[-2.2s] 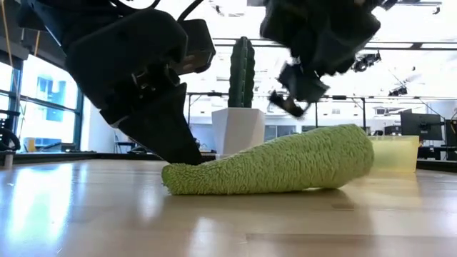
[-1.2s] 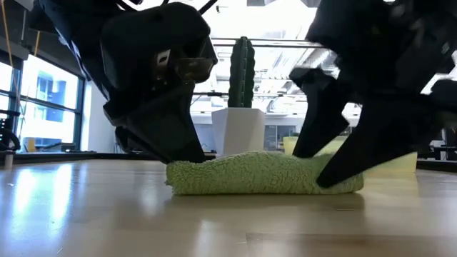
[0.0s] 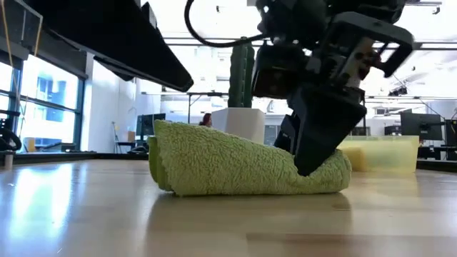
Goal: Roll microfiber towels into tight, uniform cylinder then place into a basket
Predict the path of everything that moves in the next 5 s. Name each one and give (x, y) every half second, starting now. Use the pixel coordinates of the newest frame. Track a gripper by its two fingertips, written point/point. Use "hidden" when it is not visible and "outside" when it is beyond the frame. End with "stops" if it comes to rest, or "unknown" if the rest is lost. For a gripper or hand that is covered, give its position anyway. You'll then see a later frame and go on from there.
green microfiber towel: (246, 163) (251, 168) (259, 172) (260, 170) (253, 173) (269, 150) (297, 122) (336, 111) (326, 131) (326, 140) (329, 152)
robot's left gripper: (194, 73)/(193, 71) (211, 142)/(213, 143) (205, 186)/(207, 191) (208, 185)/(211, 189) (208, 182)/(214, 183) (205, 161)/(208, 159) (193, 99)/(192, 89) (195, 105)/(196, 100) (192, 109)/(193, 105) stops
robot's right gripper: (310, 194)/(309, 195) (305, 190)/(305, 191) (309, 124)/(285, 143) (277, 135)/(247, 123) (271, 200)/(250, 183) (265, 197)/(263, 196) (296, 118)/(296, 117) (336, 115)/(336, 114) (324, 132)/(325, 132) (324, 139)/(324, 139) (327, 147)/(327, 146)

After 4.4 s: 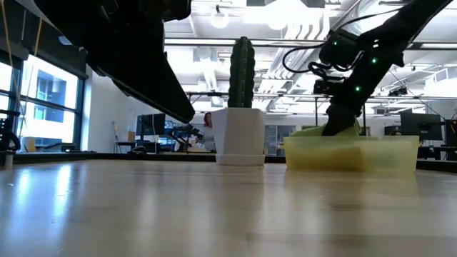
green microfiber towel: (326, 137) (329, 152) stops
robot's left gripper: (191, 109)/(193, 105) (191, 108)/(193, 104) (192, 108)/(193, 104) (190, 92)/(192, 86) (143, 23)/(140, 15) outside outside (116, 21)/(117, 12) (140, 67)/(141, 59) (150, 80)/(153, 75) (137, 79)/(140, 72)
robot's right gripper: (323, 137)/(323, 137) (326, 146)/(326, 146) (325, 150)/(327, 145) (325, 124)/(329, 121) (324, 70)/(326, 76) (344, 49)/(341, 65) (351, 51)/(341, 70) (353, 68)/(344, 86) (357, 89)/(349, 105) (359, 95)/(350, 108) (359, 97)/(350, 110)

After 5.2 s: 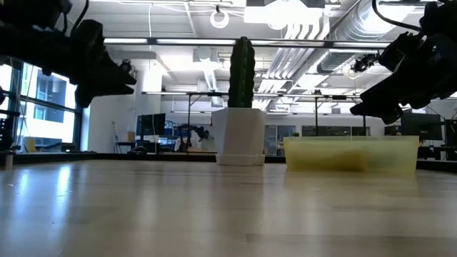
robot's left gripper: (135, 84)/(137, 76) (128, 88)/(129, 80) (128, 88)/(129, 81) (128, 88)/(129, 80) (125, 65)/(126, 56) (123, 69)/(125, 60) (115, 75)/(120, 68) (111, 77)/(116, 71) stops
robot's right gripper: (360, 97)/(351, 110) (360, 98)/(351, 110) (360, 99)/(351, 111) (360, 97)/(351, 109) (365, 59)/(353, 77) (356, 53)/(349, 70) (346, 77)/(350, 88) (353, 85)/(362, 94) stops

